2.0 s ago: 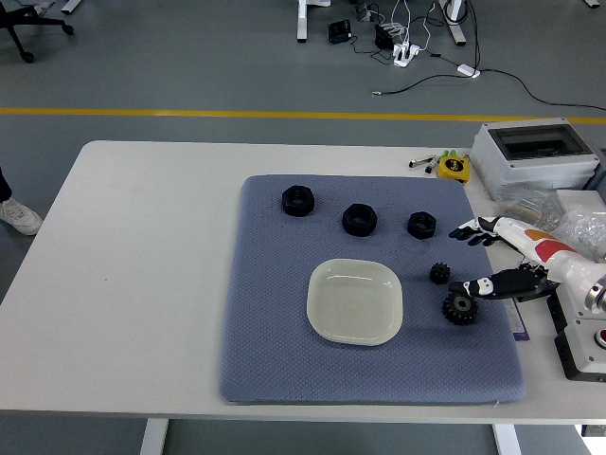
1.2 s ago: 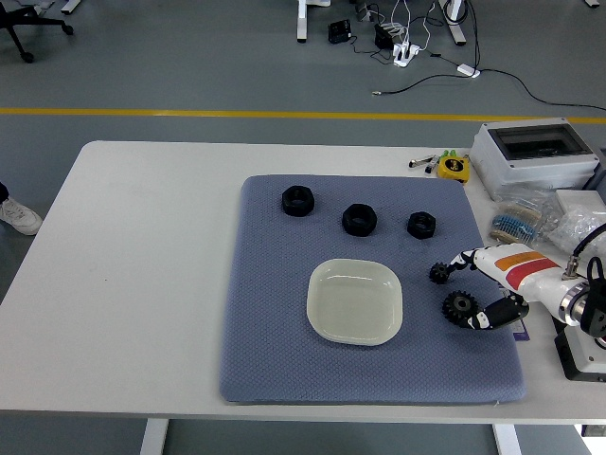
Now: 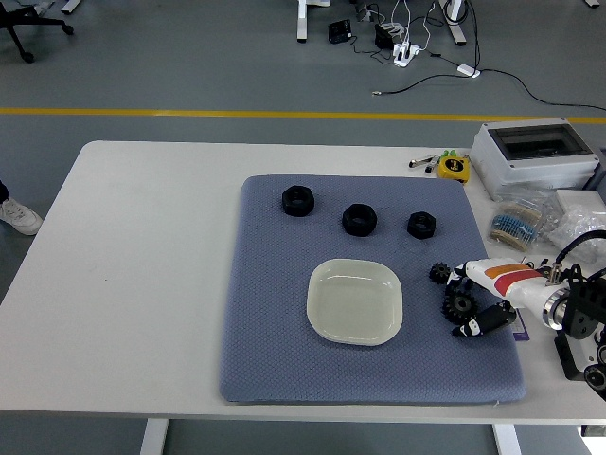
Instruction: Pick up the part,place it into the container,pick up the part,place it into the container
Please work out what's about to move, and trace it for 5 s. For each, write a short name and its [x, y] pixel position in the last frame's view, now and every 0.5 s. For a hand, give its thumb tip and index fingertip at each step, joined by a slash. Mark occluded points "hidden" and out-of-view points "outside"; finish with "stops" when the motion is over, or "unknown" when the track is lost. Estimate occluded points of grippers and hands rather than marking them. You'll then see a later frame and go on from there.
large black gear: [460, 307] [462, 308] [461, 306] [445, 286] [386, 288] [364, 308] [363, 319] stops
white and black robot hand: [453, 332]/[447, 292] [454, 327]/[450, 295] [453, 325]/[449, 293] [437, 305]/[431, 273] [381, 308]/[372, 275] [360, 329]/[348, 297] [355, 337]/[338, 289] [365, 284]/[357, 227] [416, 271]/[415, 225] [427, 286]/[430, 252] [432, 286]/[437, 264]

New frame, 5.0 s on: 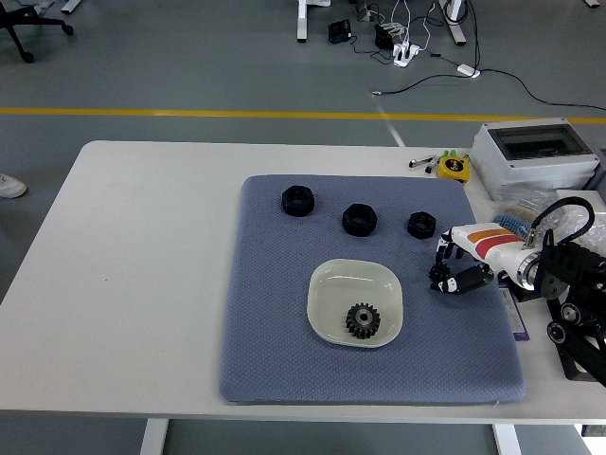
small black gear: [439, 273] [440, 273] [440, 273] [440, 269] [430, 257] [387, 287] [362, 306] [359, 311] [364, 314] stops
white and black robot hand: [432, 286]/[437, 264] [434, 286]/[438, 266] [435, 280]/[438, 265] [435, 274]/[439, 261] [425, 264]/[427, 248] [384, 299]/[382, 278] [366, 322]/[354, 296] [363, 326]/[351, 300] [366, 329]/[356, 303] [369, 327]/[358, 300] [372, 329]/[359, 299]

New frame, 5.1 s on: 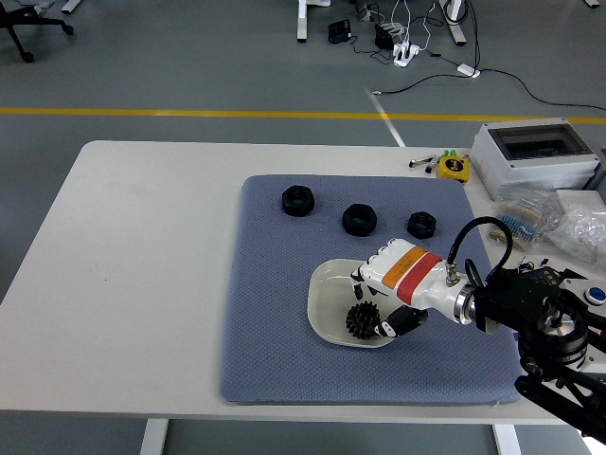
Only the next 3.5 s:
white and black robot hand: [372, 330]/[359, 299] [355, 283]/[353, 245] [369, 235]/[368, 184] [480, 178]/[460, 146] [521, 167]/[500, 168] [533, 177]/[510, 176] [540, 177]/[513, 177] [542, 174]/[513, 174]

